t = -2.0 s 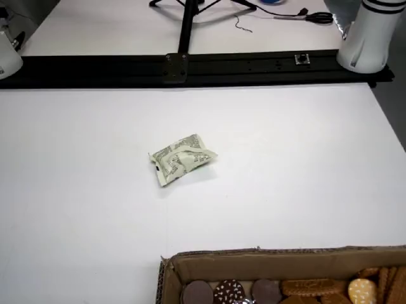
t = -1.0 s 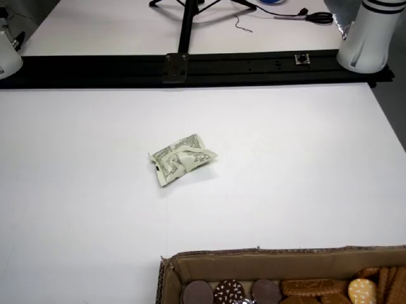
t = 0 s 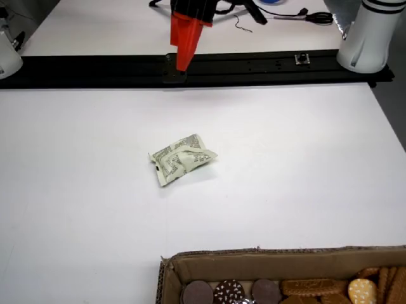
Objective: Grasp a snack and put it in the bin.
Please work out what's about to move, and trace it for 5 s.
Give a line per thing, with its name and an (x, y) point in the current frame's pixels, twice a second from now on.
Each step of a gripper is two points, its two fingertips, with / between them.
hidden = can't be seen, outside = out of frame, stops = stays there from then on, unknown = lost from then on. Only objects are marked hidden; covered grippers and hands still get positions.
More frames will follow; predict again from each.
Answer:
pale green snack bag: (181, 159) (181, 159) (181, 159) (181, 159) (181, 159) (181, 159) (181, 159) (181, 162) (181, 165) (181, 161) (176, 150)
red robot gripper: (181, 69)/(174, 44) (187, 102)/(176, 75) (184, 116)/(173, 89) (181, 129)/(170, 102) (178, 143)/(166, 116) (184, 154)/(172, 126) (190, 163)/(177, 136) (188, 166)/(178, 145) (186, 170)/(178, 154) (184, 166)/(178, 153) (178, 157)/(172, 143)

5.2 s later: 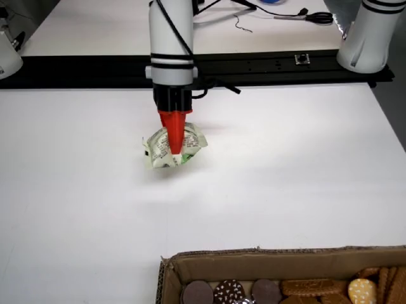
pale green snack bag: (174, 146) (186, 160) (219, 208) (224, 239) (222, 264) (219, 289) stops
red robot gripper: (176, 153)/(170, 139) (187, 168)/(185, 153) (219, 219)/(224, 200) (222, 229)/(230, 214) (215, 226)/(227, 219) (209, 224)/(223, 224) (151, 151)/(160, 152) (118, 56)/(125, 57) outside outside (179, 2)/(181, 2)

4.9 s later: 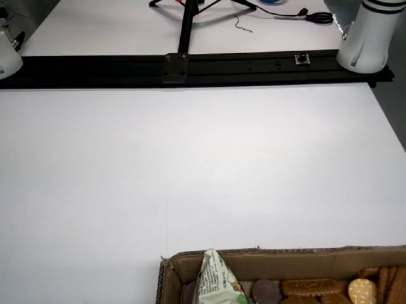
red robot gripper: (178, 1)/(180, 1) (184, 4)/(187, 4) (188, 3)/(191, 4) (195, 5)/(198, 6) (203, 11)/(207, 12) (204, 12)/(208, 13) (202, 11)/(206, 12) (200, 9)/(204, 10) stops

